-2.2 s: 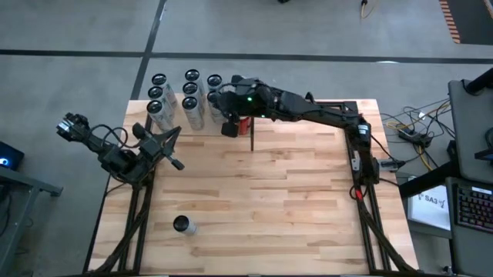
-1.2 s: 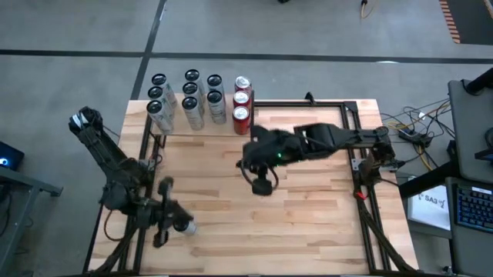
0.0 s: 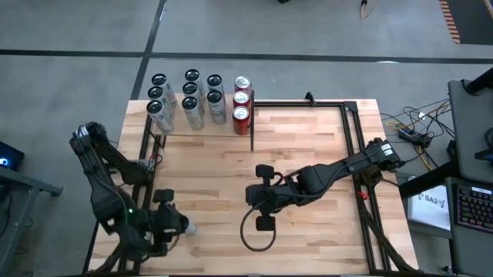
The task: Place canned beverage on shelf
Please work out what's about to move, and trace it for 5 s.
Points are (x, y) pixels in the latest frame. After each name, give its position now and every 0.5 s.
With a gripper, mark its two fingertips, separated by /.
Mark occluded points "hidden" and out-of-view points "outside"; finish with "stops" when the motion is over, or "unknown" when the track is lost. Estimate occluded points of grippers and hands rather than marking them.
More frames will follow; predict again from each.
tall silver can with black top: (185, 225) (185, 225) (185, 225) (191, 225) (201, 225) (211, 225) (212, 225) (212, 224) (212, 224) (212, 224) (213, 220)
robot's left gripper: (186, 220)/(185, 231) (180, 211)/(179, 233) (182, 213)/(181, 234) (186, 217)/(185, 235) (198, 220)/(196, 236) (209, 216)/(204, 230) (208, 215)/(202, 229) (208, 215)/(202, 229) (208, 215)/(202, 229) (208, 214)/(202, 229) (210, 207)/(206, 221)
robot's right gripper: (247, 200)/(247, 199) (252, 207)/(252, 207) (257, 217)/(257, 217) (255, 218)/(255, 217) (254, 219)/(254, 219) (247, 223)/(247, 222) (233, 212)/(233, 211) (230, 209)/(230, 207) (229, 217)/(227, 197) (225, 217)/(223, 194) (223, 222)/(221, 200)

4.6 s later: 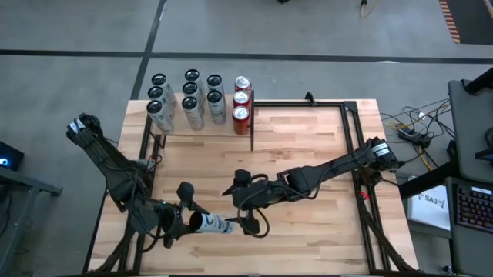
tall silver can with black top: (212, 224) (213, 218) (214, 213) (221, 201) (231, 186) (239, 173) (236, 173) (233, 172) (228, 174) (210, 181) (206, 185)
robot's left gripper: (208, 214)/(202, 229) (211, 206)/(206, 221) (211, 203)/(208, 218) (212, 197)/(209, 216) (207, 183)/(207, 205) (206, 170)/(212, 192) (219, 163)/(226, 184) (230, 161)/(238, 180) (228, 164)/(235, 178) (208, 174)/(214, 188) (207, 176)/(212, 190)
robot's right gripper: (225, 219)/(222, 196) (222, 221)/(220, 199) (218, 222)/(215, 202) (218, 217)/(216, 203) (239, 190)/(239, 176) (229, 178)/(233, 164) (224, 176)/(229, 162) (224, 175)/(230, 162) (223, 178)/(230, 162) (226, 182)/(233, 160) (209, 195)/(214, 170)

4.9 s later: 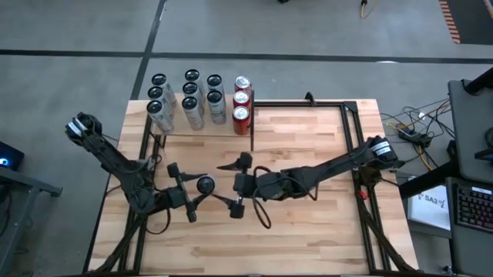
tall silver can with black top: (206, 185) (206, 185) (208, 183) (214, 158) (215, 139) (216, 125) stops
robot's left gripper: (207, 176)/(212, 190) (207, 176)/(212, 190) (206, 174)/(213, 194) (197, 164)/(205, 182) (178, 141)/(188, 160) (171, 133)/(181, 152) (170, 132)/(180, 151) (171, 134)/(181, 152) (187, 152)/(194, 169) (211, 146)/(213, 151) (218, 142)/(218, 142)
robot's right gripper: (212, 193)/(217, 168) (197, 195)/(202, 171) (196, 188)/(201, 172) (202, 162)/(210, 148) (203, 129)/(213, 119) (204, 120)/(214, 111) (208, 117)/(218, 108) stops

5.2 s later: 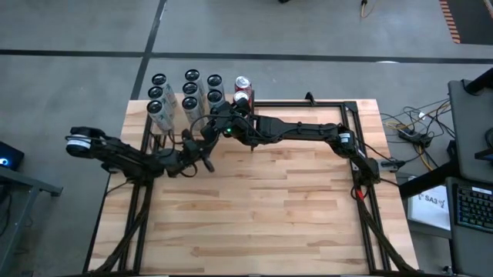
robot's left gripper: (219, 139)/(219, 139) (223, 135)/(223, 136) (221, 133)/(222, 134) (220, 132)/(220, 132) (220, 132)/(220, 132) (220, 132)/(220, 132) (221, 142)/(222, 142) (200, 140)/(200, 140) (181, 126)/(182, 127) (178, 124)/(178, 124) (178, 124)/(178, 124)
robot's right gripper: (209, 114)/(220, 106) (209, 115)/(220, 106) (208, 116)/(221, 106) (207, 116)/(220, 105) (207, 114)/(220, 103) (208, 110)/(222, 98) (216, 112)/(226, 99) (228, 98)/(229, 98) (229, 105)/(229, 105) (225, 109)/(225, 109) (223, 113)/(223, 113)

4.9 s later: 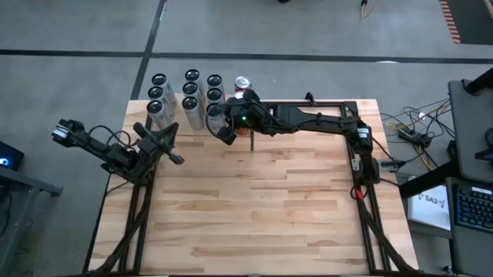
robot's left gripper: (177, 124)/(178, 124) (182, 127)/(183, 128) (183, 128)/(183, 128) (182, 128)/(183, 128) (182, 128)/(183, 128) (183, 128)/(183, 129) (188, 137)/(188, 137) (186, 128)/(186, 128) (183, 113)/(183, 113) (191, 103)/(191, 103) (193, 105)/(193, 105)
robot's right gripper: (223, 112)/(224, 112) (224, 111)/(224, 111) (223, 124)/(223, 124) (220, 122)/(220, 122) (217, 120)/(217, 119) (218, 117)/(218, 117) (243, 109)/(243, 108) (254, 110)/(254, 109) (251, 115)/(252, 115) stops

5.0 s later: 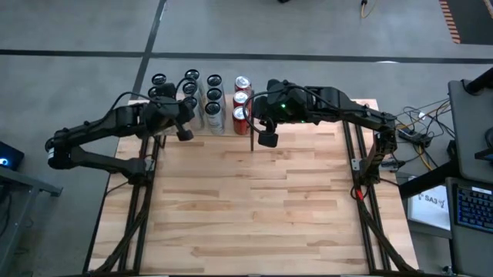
robot's left gripper: (193, 105)/(193, 105) (193, 104)/(193, 104) (191, 106)/(191, 106) (188, 107)/(188, 107) (185, 110)/(185, 110) (195, 108)/(195, 108) (193, 103)/(193, 103) (185, 92)/(185, 92) (187, 85)/(187, 85) stops
robot's right gripper: (252, 116)/(252, 116) (252, 116)/(252, 116) (248, 116)/(248, 115) (242, 107)/(242, 107) (242, 110)/(242, 110) (240, 108)/(240, 108) (241, 109)/(241, 108) (236, 104)/(236, 104) (238, 106)/(238, 106) stops

